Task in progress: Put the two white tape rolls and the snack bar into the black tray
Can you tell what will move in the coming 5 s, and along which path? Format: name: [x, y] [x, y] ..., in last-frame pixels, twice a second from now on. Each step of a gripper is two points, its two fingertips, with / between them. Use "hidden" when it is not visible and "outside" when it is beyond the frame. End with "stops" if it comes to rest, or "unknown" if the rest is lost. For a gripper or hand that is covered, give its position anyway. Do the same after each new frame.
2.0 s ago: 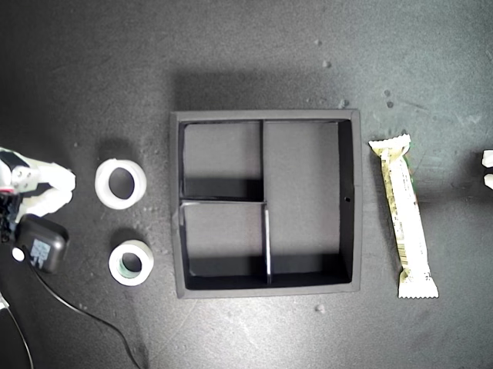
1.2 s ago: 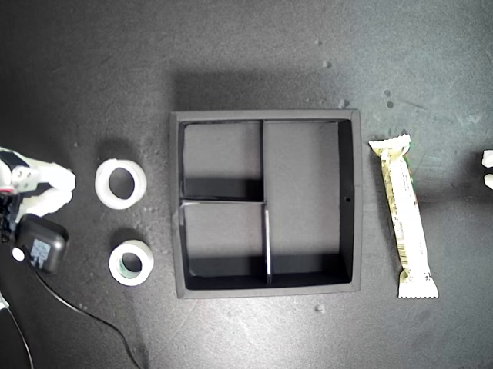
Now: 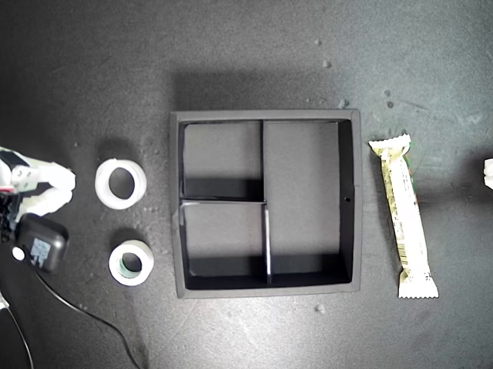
larger white tape roll: [121, 184] [121, 184] [121, 184] [121, 184] [121, 184] [121, 184] [115, 178] [107, 170] [131, 163] [176, 157] [202, 159]
yellow-green snack bar: [405, 217] [405, 217] [405, 217] [405, 217] [405, 217] [405, 217] [405, 217] [407, 219] [398, 249] [382, 298] [352, 287]
robot's left gripper: [63, 188]/[63, 187] [98, 200]/[98, 200] [125, 214]/[125, 214] [104, 209]/[110, 194] [91, 216]/[105, 199] [100, 211]/[115, 194] [102, 190]/[110, 179] [99, 181]/[100, 179] [104, 170]/[105, 168] [163, 177]/[164, 175] [190, 182]/[192, 180]
robot's right gripper: [487, 180]/[487, 179] [462, 132]/[462, 132] [469, 130]/[469, 130] [465, 198]/[462, 183] [458, 238]/[444, 225] [457, 246]/[440, 234] [443, 244]/[419, 235] [415, 218]/[395, 212] [417, 237]/[411, 235] [379, 290]/[372, 290] [325, 282]/[318, 281]

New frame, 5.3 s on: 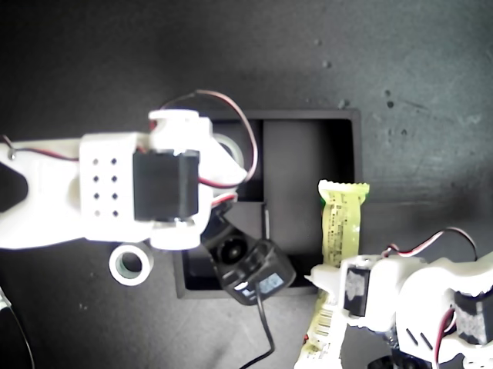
smaller white tape roll: [132, 263] [132, 263] [132, 263] [132, 263] [132, 263] [131, 262] [136, 259] [175, 265] [213, 271] [217, 245] [223, 248]
yellow-green snack bar: [334, 281] [315, 266] [303, 240] [297, 213] stops
robot's left gripper: [196, 182]/[197, 180] [199, 182]/[206, 175] [174, 185]/[187, 171] [94, 283]/[103, 271] [116, 302]/[124, 293] [120, 290]/[128, 280] [119, 268]/[123, 262] [118, 274]/[119, 272] [198, 290]/[200, 288] [202, 264]/[204, 262] [200, 272]/[213, 258]
robot's right gripper: [327, 276]/[321, 275] [330, 277]/[315, 275] [361, 276]/[334, 272] [490, 228]/[489, 228] outside [478, 214]/[478, 214] [470, 218]/[470, 218] [465, 193]/[465, 193] [487, 195]/[487, 195] stops

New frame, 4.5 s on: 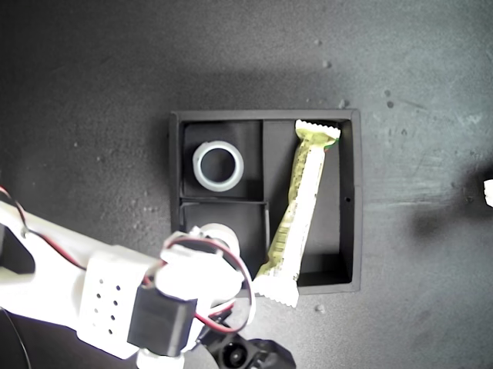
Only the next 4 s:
smaller white tape roll: [217, 245] [223, 248] hidden hidden hidden [222, 258] stops
robot's left gripper: [202, 264]/[204, 262] [200, 272]/[213, 258] [197, 271]/[214, 254] [195, 272]/[219, 248] [100, 234]/[108, 219] [55, 207]/[55, 206] [65, 201]/[65, 200] [65, 195]/[65, 195] [63, 189]/[63, 189]
robot's right gripper: [488, 199]/[488, 198] [488, 199]/[488, 198] [488, 199]/[488, 198] [488, 199]/[488, 198] [488, 198]/[488, 197] [486, 192]/[486, 175] stops

